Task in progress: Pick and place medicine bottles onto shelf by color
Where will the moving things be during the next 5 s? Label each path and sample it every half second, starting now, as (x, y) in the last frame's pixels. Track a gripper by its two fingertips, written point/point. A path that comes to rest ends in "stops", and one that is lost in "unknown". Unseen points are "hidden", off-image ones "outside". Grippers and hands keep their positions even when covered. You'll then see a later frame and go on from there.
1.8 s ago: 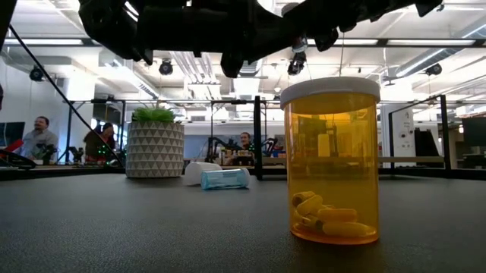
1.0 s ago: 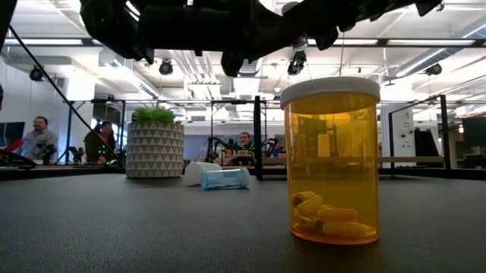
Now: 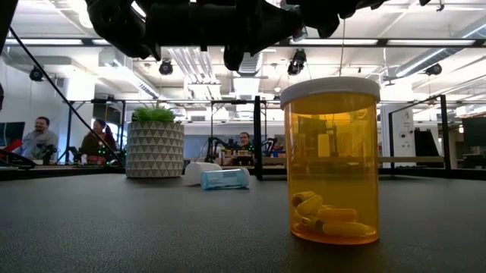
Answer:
small clear bottle with pink pills: (293, 19) (294, 24) (295, 25) (295, 24) (294, 23) (294, 22) (303, 30) (318, 93) (320, 114) (310, 132) (305, 141)
left gripper: (303, 19)/(298, 27) (304, 26)/(298, 33) (305, 26)/(298, 33) (305, 25)/(298, 33) (305, 24)/(298, 32) (305, 22)/(298, 32) (305, 27)/(290, 46) (297, 36)/(284, 52) (294, 39)/(281, 54) (293, 44)/(280, 58) (292, 46)/(280, 60)
right gripper: (286, 0)/(287, 8) (286, 0)/(285, 8) (283, 0)/(285, 10) (283, 2)/(284, 11) (283, 4)/(283, 12) (283, 6)/(283, 11) (292, 17)/(294, 23) (311, 81)/(310, 86) (313, 107)/(319, 109) (304, 128)/(315, 129) (299, 137)/(311, 138)

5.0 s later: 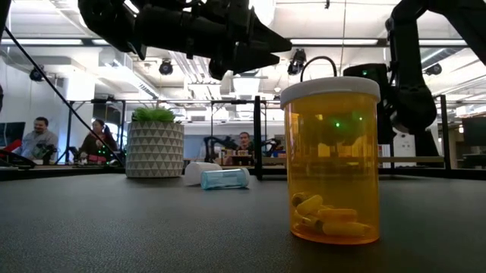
white medicine bottle: (203, 174) (203, 174) (203, 174) (203, 174) (203, 174) (203, 174) (203, 174) (203, 173) (203, 173) (251, 122) (287, 15)
left gripper: (292, 46)/(280, 60) (292, 46)/(280, 60) (292, 46)/(280, 60) (292, 46)/(280, 60) (291, 41)/(277, 56) (271, 88)/(258, 101) (236, 140)/(214, 146) (221, 160)/(198, 165) (212, 172)/(191, 179) (260, 124)/(238, 129) (298, 14)/(273, 30)
right gripper: (299, 137)/(311, 138) (298, 139)/(310, 140) (295, 139)/(312, 140) (293, 139)/(315, 140) (296, 124)/(316, 126) (297, 105)/(309, 111) (298, 97)/(306, 105) (298, 97)/(306, 105) (298, 98)/(305, 105) (307, 79)/(311, 91) (316, 21)/(304, 34)

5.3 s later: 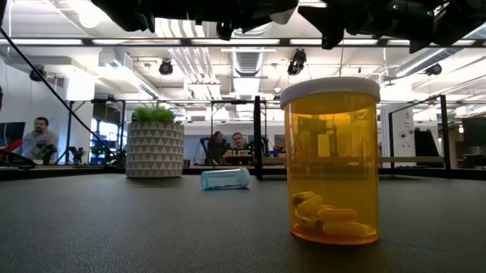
white medicine bottle: (286, 3) (285, 1) (285, 1) (287, 1) (303, 46) (323, 101) (332, 136) (327, 142) stops
left gripper: (297, 4)/(274, 19) (294, 0)/(274, 13) (294, 0)/(274, 13) (295, 0)/(275, 15) (290, 19)/(271, 32) (283, 44)/(265, 53) (279, 58)/(261, 65) (279, 58)/(261, 65) (279, 58)/(261, 65) (284, 70)/(269, 85) (176, 117)/(158, 146)
right gripper: (308, 0)/(298, 9) (286, 0)/(279, 2) (281, 0)/(277, 0) (281, 0)/(280, 0) (296, 44)/(301, 44) (315, 99)/(327, 100) (324, 134)/(341, 135) (317, 140)/(336, 140) (315, 139)/(339, 139) (313, 111)/(331, 115) (320, 60)/(316, 77)

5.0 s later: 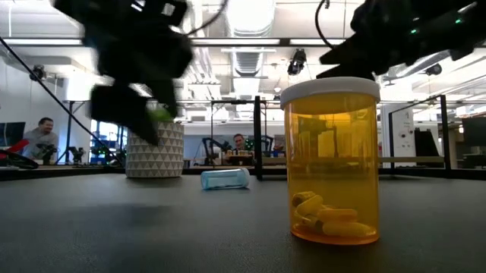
left gripper: (176, 117)/(158, 146) (2, 111)/(0, 133) outside outside outside outside outside outside outside outside (244, 57)/(219, 72)
right gripper: (320, 60)/(316, 77) (342, 8)/(323, 46) (339, 0)/(319, 35) (338, 7)/(318, 44) (338, 13)/(317, 51) (338, 13)/(317, 51) (338, 13)/(317, 51) (337, 12)/(317, 49) (334, 8)/(314, 41) (331, 3)/(311, 33) (324, 0)/(306, 23)

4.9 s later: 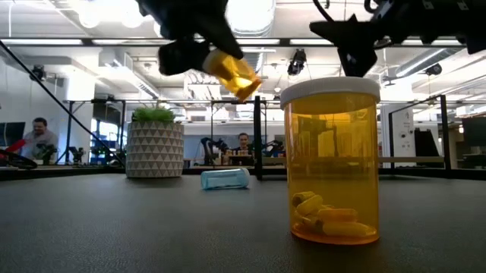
small amber pill bottle: (232, 74) (238, 72) (243, 93) (265, 69) (271, 58) (276, 57) (300, 68) (343, 95) (365, 113) (370, 115) (363, 122)
left gripper: (243, 58)/(218, 72) (248, 55)/(223, 71) (254, 77)/(229, 91) (276, 52)/(251, 70) (281, 36)/(256, 61) (287, 32)/(262, 60) (291, 33)/(269, 64) (291, 40)/(271, 69) (289, 45)/(269, 71) (286, 53)/(264, 75) (280, 64)/(260, 83)
right gripper: (328, 0)/(309, 27) (308, 0)/(292, 8) (295, 27)/(286, 51) (270, 58)/(271, 75) (263, 67)/(263, 76) (268, 72)/(269, 74) (290, 86)/(294, 83) (330, 107)/(337, 105) (351, 117)/(363, 115) (358, 117)/(374, 116) (351, 122)/(370, 122)

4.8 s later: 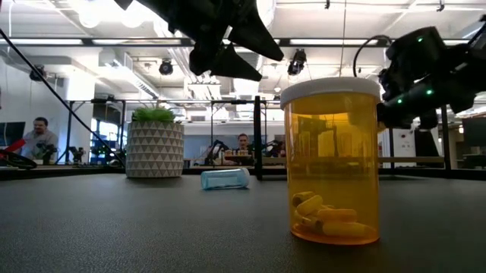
small amber pill bottle: (367, 118) (357, 128) (349, 140) stops
left gripper: (283, 58)/(262, 79) (276, 72)/(256, 89) (273, 78)/(254, 93) (274, 77)/(254, 93) (275, 78)/(254, 93) (274, 79)/(253, 94) (272, 81)/(252, 96) (270, 84)/(251, 98) (269, 87)/(250, 101) stops
right gripper: (355, 118)/(374, 118) (345, 129)/(365, 129) (339, 141)/(359, 141) (337, 143)/(358, 143) (336, 143)/(361, 143) (335, 144)/(365, 144) (335, 138)/(366, 139) (339, 127)/(367, 128) (342, 128)/(366, 127) (344, 144)/(359, 140) (349, 154)/(353, 152)

